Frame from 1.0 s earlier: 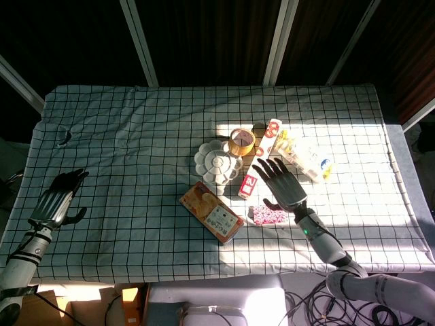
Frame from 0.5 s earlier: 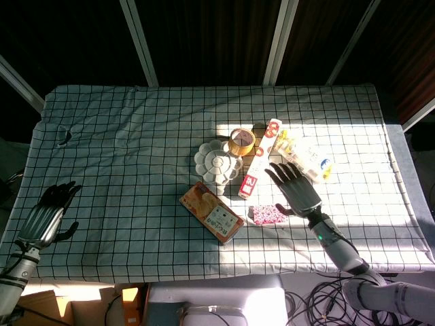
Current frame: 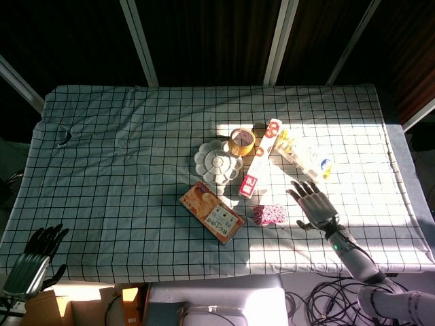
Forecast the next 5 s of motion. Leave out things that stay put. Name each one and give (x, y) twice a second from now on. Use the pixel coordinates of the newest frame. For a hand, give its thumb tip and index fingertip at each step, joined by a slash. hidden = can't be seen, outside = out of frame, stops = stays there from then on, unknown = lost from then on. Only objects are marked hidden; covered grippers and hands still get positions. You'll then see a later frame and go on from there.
pink patterned stack of cards: (269, 215) (269, 215) (269, 214) (270, 213) (272, 210) (308, 205) (317, 211) stops
left robot hand: (65, 265)/(69, 230) (65, 266)/(67, 230) (62, 267)/(64, 230) (60, 267)/(63, 230) (60, 267)/(63, 230) (61, 267)/(65, 230) (62, 266)/(66, 229) (61, 266)/(65, 229) (59, 266)/(61, 230) stops
right robot hand: (297, 221)/(287, 191) (280, 226)/(268, 197) (275, 224)/(267, 200) (274, 223)/(266, 200) (277, 218)/(270, 196) (311, 215)/(306, 194) (317, 222)/(310, 197) (304, 220)/(295, 193) (275, 219)/(265, 196) (273, 223)/(263, 200) (274, 222)/(266, 200)

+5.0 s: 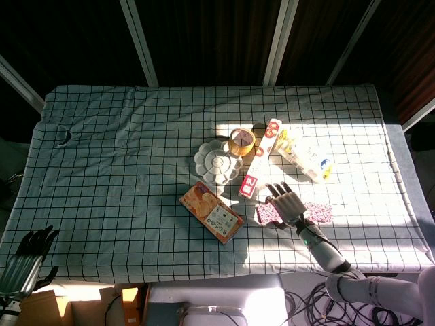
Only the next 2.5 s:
pink patterned stack of cards: (273, 213) (274, 212) (277, 220) (281, 240) stops
right robot hand: (274, 222)/(266, 200) (276, 221)/(268, 200) (279, 230)/(269, 209) (286, 249)/(272, 227) (296, 248)/(279, 218) (323, 237)/(315, 199)

